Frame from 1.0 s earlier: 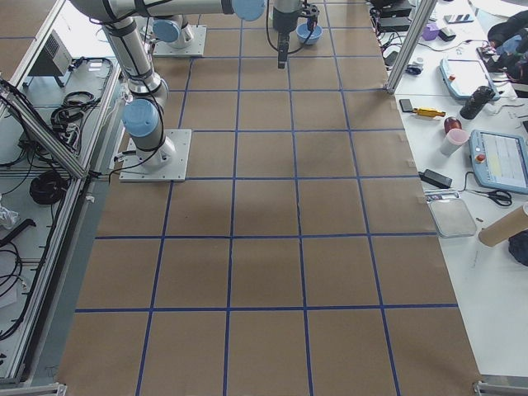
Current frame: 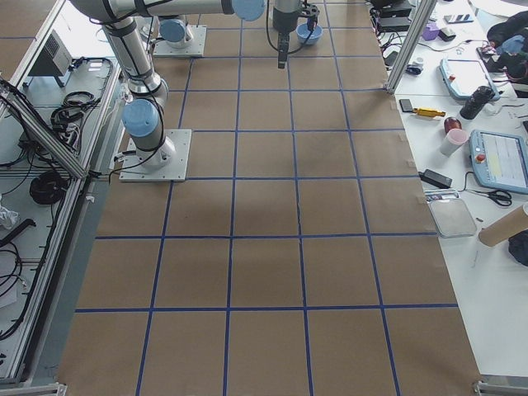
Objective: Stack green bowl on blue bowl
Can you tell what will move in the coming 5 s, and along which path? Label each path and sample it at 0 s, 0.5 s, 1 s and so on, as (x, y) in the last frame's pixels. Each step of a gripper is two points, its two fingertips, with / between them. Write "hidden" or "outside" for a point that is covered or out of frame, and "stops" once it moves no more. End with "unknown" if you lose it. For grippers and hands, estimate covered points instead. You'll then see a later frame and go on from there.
green bowl: hidden hidden hidden hidden hidden hidden hidden hidden (309, 11) (309, 18) (309, 26)
right gripper: outside outside outside outside outside outside outside outside (308, 7)/(308, 5) (308, 14)/(308, 12) (309, 22)/(309, 19)

